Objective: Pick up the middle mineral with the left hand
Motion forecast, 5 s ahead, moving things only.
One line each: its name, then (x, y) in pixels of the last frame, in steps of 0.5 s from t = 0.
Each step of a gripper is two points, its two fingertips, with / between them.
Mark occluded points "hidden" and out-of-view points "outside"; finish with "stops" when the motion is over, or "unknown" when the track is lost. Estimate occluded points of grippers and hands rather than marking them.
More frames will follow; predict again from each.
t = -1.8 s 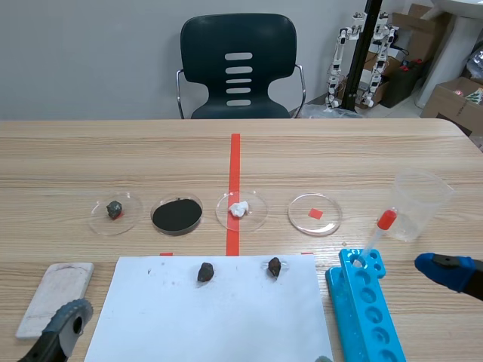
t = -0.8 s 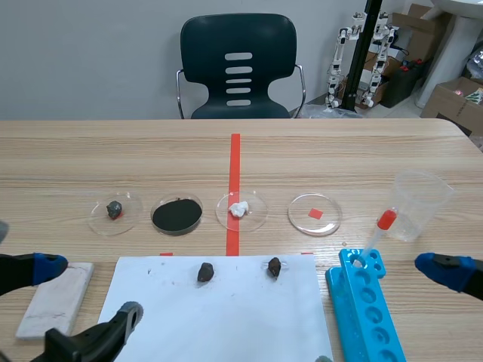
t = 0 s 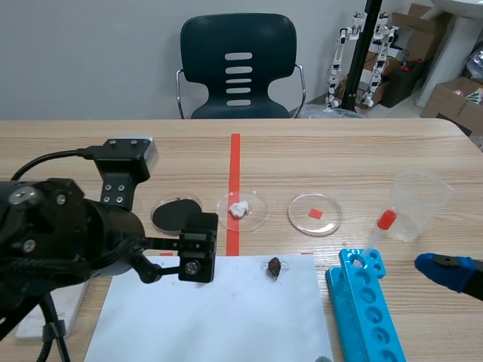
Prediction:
robot's left gripper: (132, 245)/(203, 245) (158, 262)/(224, 258) (173, 261)/(236, 253) (168, 272)/(229, 266) (168, 272)/(228, 266) (170, 273)/(231, 268) (169, 270)/(230, 265) (184, 275)/(216, 273) (189, 274)/(211, 272) stops

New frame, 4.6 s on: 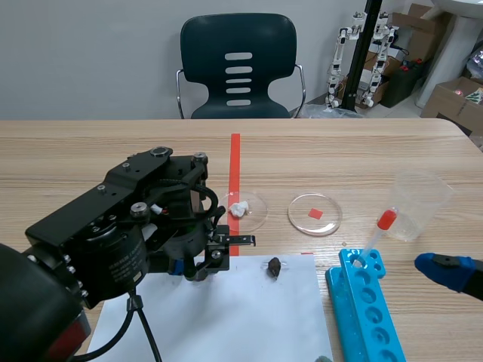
dark grey mineral chunk: (205, 272) (205, 272) (204, 272) (203, 272) hidden hidden (135, 198) (131, 241) stops
robot's left gripper: (190, 270)/(211, 268) (193, 271)/(214, 269) (196, 271)/(211, 270) (200, 271)/(210, 270) (180, 203)/(190, 201) (162, 172)/(173, 174) (132, 193)/(144, 200) (131, 239)/(144, 249) stops

